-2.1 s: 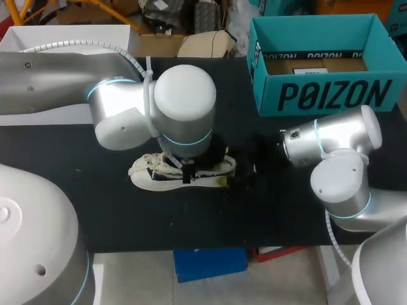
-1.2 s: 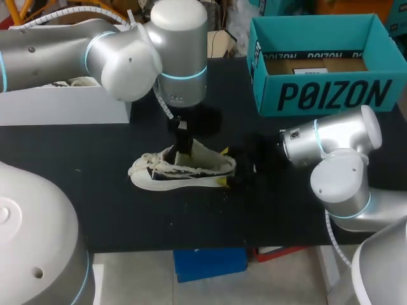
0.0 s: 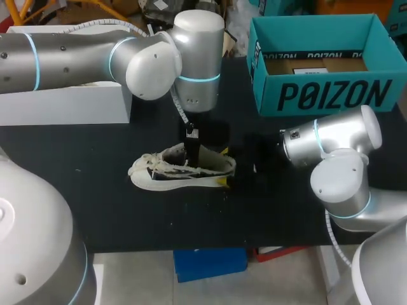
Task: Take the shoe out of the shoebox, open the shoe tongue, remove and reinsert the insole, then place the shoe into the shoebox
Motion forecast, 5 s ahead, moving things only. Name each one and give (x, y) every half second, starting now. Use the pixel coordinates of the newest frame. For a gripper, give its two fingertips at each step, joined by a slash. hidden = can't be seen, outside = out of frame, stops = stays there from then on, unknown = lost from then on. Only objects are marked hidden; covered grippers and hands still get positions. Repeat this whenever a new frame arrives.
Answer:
robot's left gripper: (193, 175)/(193, 175) (194, 180)/(194, 180) (194, 182)/(194, 182) (194, 180)/(194, 184) (191, 180)/(191, 185) (188, 178)/(189, 184) (187, 172)/(187, 176) (186, 176)/(186, 177) (189, 176)/(189, 176) (190, 172)/(190, 173) (196, 169)/(196, 171)

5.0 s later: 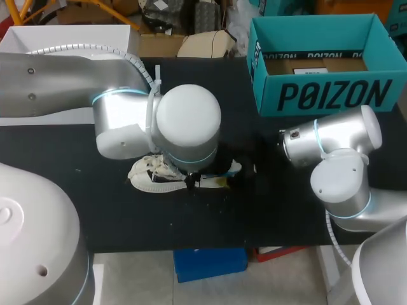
blue insole: (193, 170) (193, 170) (194, 169) (195, 169) (199, 168) (205, 165) (212, 163) (215, 151) (216, 146) (213, 143) (209, 130)
robot's left gripper: (196, 169)/(196, 171) (199, 166)/(197, 178) (206, 167)/(204, 177) (219, 165)/(216, 174) (219, 168)/(219, 170) (228, 172)/(227, 174) (238, 164)/(237, 166) (243, 147)/(243, 148) (241, 144)/(241, 146) (233, 137)/(233, 139) (225, 123)/(224, 124)

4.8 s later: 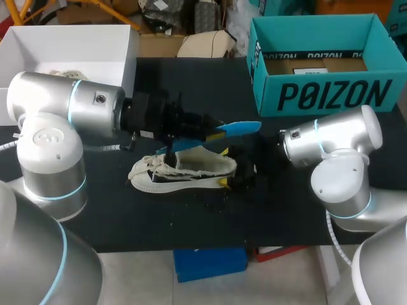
blue insole: (209, 136) (209, 122) (209, 121) stops
robot's left gripper: (226, 128)/(226, 130) (224, 110)/(224, 112) stops
robot's right gripper: (216, 182)/(218, 161) (216, 182)/(218, 161) (217, 181)/(219, 158) (223, 170)/(226, 143) (221, 149)/(229, 122) (218, 137)/(226, 108) (224, 127)/(231, 96) (226, 128)/(233, 99) (220, 133)/(227, 105) (211, 129)/(217, 106) (206, 123)/(210, 107)

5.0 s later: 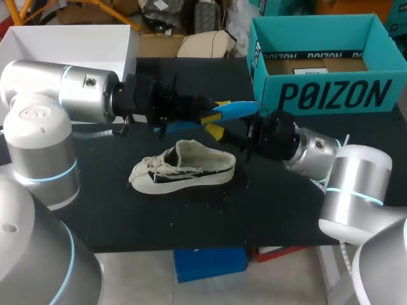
blue insole: (209, 118) (209, 120) (210, 119) (217, 114) (218, 113) (219, 116) (222, 119) (227, 121) stops
robot's left gripper: (222, 110)/(222, 111) (222, 110)/(222, 111) (222, 110)/(222, 111) (222, 110)/(222, 111) (223, 101)/(221, 120) stops
robot's right gripper: (206, 123)/(210, 107) (208, 126)/(212, 109) (206, 126)/(209, 109) (207, 119)/(207, 117) (208, 119)/(209, 117) (211, 123)/(211, 120) (219, 124)/(219, 122) (226, 129)/(226, 126) stops

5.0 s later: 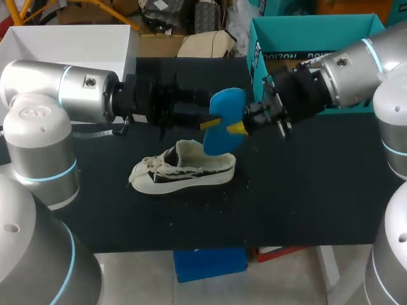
blue insole: (226, 121) (223, 122) (219, 123) (219, 120) (223, 116) (228, 112) (230, 111) (233, 109) (237, 105) (241, 102) (245, 98)
robot's left gripper: (223, 104)/(221, 117) (222, 109)/(222, 111) (217, 111)/(217, 113) (215, 108)/(215, 111) (218, 104)/(218, 107) (224, 99)/(224, 102) (224, 98)/(224, 101) (223, 99)/(222, 102) (224, 97)/(223, 99) (227, 86)/(227, 89) (233, 79)/(233, 81)
robot's right gripper: (226, 130)/(226, 128) (224, 128)/(223, 124) (234, 141)/(230, 111) (239, 156)/(238, 122) (238, 164)/(238, 133) (236, 170)/(236, 142) (232, 172)/(232, 146) (226, 173)/(226, 148) (218, 177)/(218, 154) (217, 176)/(216, 159) (218, 180)/(218, 163)

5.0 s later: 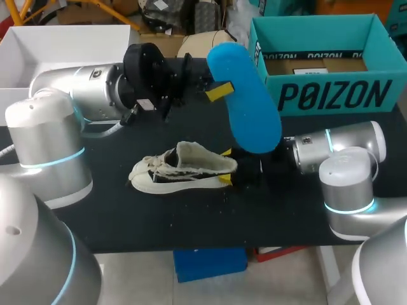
blue insole: (245, 98) (232, 97) (229, 102) (225, 98) stops
robot's left gripper: (233, 79)/(233, 81) (223, 78)/(223, 80) (221, 80)/(221, 82) (216, 75)/(216, 77) stops
robot's right gripper: (218, 180)/(218, 163) (218, 181)/(219, 164) (219, 181)/(220, 164) (219, 181)/(219, 164) (230, 187)/(228, 163) (242, 168)/(236, 143) (236, 168)/(231, 140) (238, 169)/(232, 143) (226, 179)/(225, 152) (218, 186)/(219, 159) (214, 184)/(214, 157)

